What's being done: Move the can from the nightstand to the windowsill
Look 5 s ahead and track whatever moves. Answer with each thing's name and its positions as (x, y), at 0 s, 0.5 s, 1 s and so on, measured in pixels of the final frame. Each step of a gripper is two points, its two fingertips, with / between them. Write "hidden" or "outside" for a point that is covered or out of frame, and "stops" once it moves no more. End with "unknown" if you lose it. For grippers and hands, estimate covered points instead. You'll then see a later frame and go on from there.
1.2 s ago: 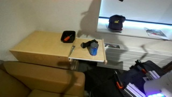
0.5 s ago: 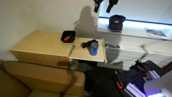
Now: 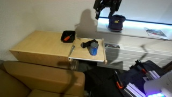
blue can: (94, 49) (94, 49) (94, 49) (94, 49) (94, 49) (94, 49) (96, 50) (96, 49) (96, 48) (105, 37) (116, 23)
gripper: (108, 18)/(97, 18) (106, 36)/(95, 35) (103, 39)/(93, 38) (102, 42)/(92, 41) (99, 45)/(90, 44) (99, 48)/(90, 47) (101, 50)/(92, 48) (100, 50)/(92, 48) (100, 49)/(92, 47) (107, 38)/(100, 35) (120, 24)/(112, 20)

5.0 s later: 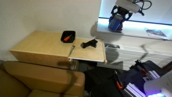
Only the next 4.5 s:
blue can: (116, 23) (127, 21) (138, 20) (142, 21) (139, 25) (137, 25) (135, 27) stops
gripper: (120, 24)/(112, 20) (121, 18)/(113, 14) (140, 21)/(132, 18) (148, 20)/(141, 16) (143, 26)/(137, 22) (140, 25)/(136, 22) (137, 28)/(134, 25) (135, 29)/(134, 26) (135, 28)/(135, 25) (139, 21)/(138, 18)

